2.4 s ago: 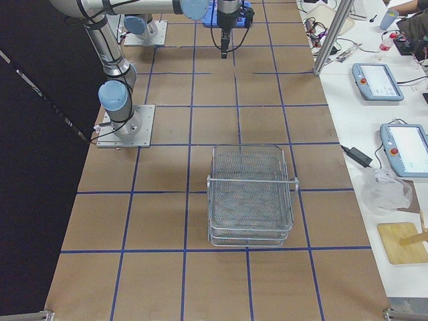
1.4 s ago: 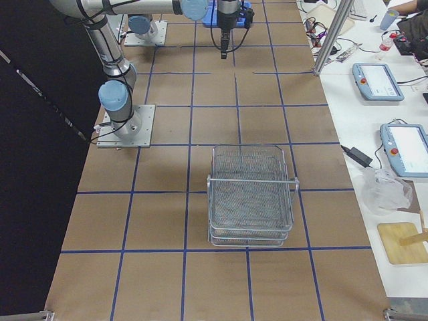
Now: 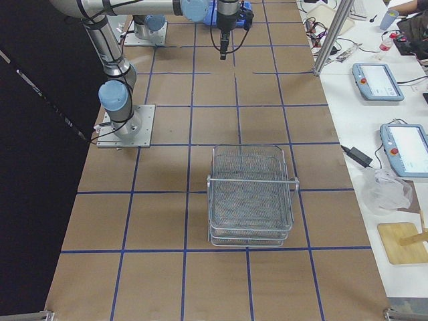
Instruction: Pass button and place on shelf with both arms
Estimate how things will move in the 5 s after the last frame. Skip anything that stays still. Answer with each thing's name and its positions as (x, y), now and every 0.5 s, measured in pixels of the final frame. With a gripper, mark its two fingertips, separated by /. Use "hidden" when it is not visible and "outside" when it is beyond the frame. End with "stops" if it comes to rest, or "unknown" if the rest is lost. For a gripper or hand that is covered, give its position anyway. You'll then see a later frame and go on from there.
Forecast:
robot's left gripper: (231, 7)/(229, 14) (231, 12)/(229, 19) (231, 14)/(230, 20) (231, 14)/(230, 20) (231, 15)/(230, 21) (231, 15)/(230, 22) (232, 15)/(231, 21) (233, 16)/(232, 20) (234, 15)/(234, 18) (243, 9)/(242, 12) (252, 5)/(249, 8)
robot's right gripper: (224, 46)/(223, 59) (226, 47)/(223, 60) (232, 44)/(222, 57) (240, 34)/(225, 47) (242, 35)/(227, 48) (241, 36)/(226, 48) (241, 36)/(225, 48) (238, 38)/(223, 50) stops

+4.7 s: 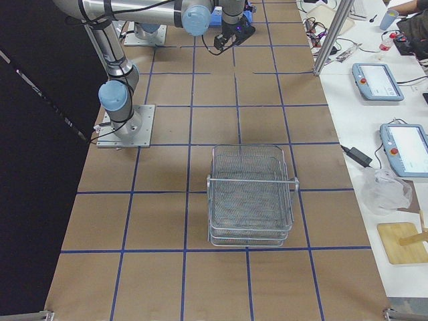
robot's left gripper: (247, 8)/(245, 10) (254, 4)/(249, 6) (250, 8)/(243, 8) (243, 8)/(235, 9) (236, 7)/(227, 7) stops
robot's right gripper: (237, 38)/(222, 50) (238, 39)/(222, 50) (240, 37)/(223, 48) (242, 27)/(225, 37) (245, 16)/(226, 25) (248, 10)/(228, 15) (251, 12)/(231, 12) (247, 10)/(227, 9) (239, 11)/(219, 9) (238, 7)/(218, 6) (239, 7)/(219, 6)

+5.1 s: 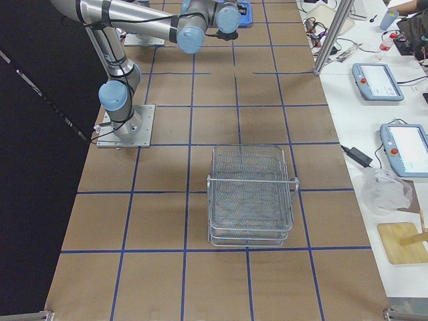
red push button: hidden hidden hidden hidden hidden hidden hidden hidden hidden (236, 114) (245, 147)
robot's left gripper: (236, 5)/(227, 6) (235, 5)/(226, 6) (235, 5)/(226, 5) (234, 5)/(226, 5) (236, 4)/(225, 5) (241, 2)/(221, 3) (244, 0)/(226, 1) outside/(232, 3) outside/(232, 1) outside outside
robot's right gripper: (239, 8)/(219, 7) (239, 7)/(219, 5) (237, 6)/(221, 5) (234, 2)/(226, 2) (234, 2)/(226, 1) (235, 3)/(227, 3) (241, 18)/(233, 18) (241, 40)/(234, 43) (237, 72)/(232, 77) (236, 110)/(233, 117) (245, 142)/(243, 149)

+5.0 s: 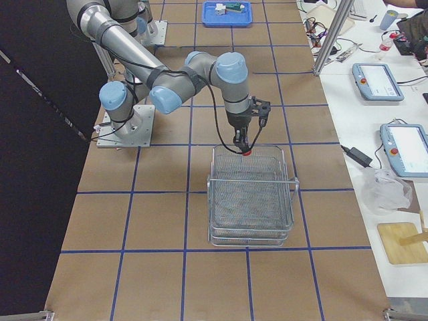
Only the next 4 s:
robot's right gripper: (245, 142)/(243, 149) (247, 151)/(245, 158) (243, 141)/(238, 158) (230, 124)/(224, 143) (225, 107)/(219, 126) (222, 70)/(218, 86) (215, 55)/(212, 68) (209, 53)/(206, 65) (213, 47)/(211, 60)

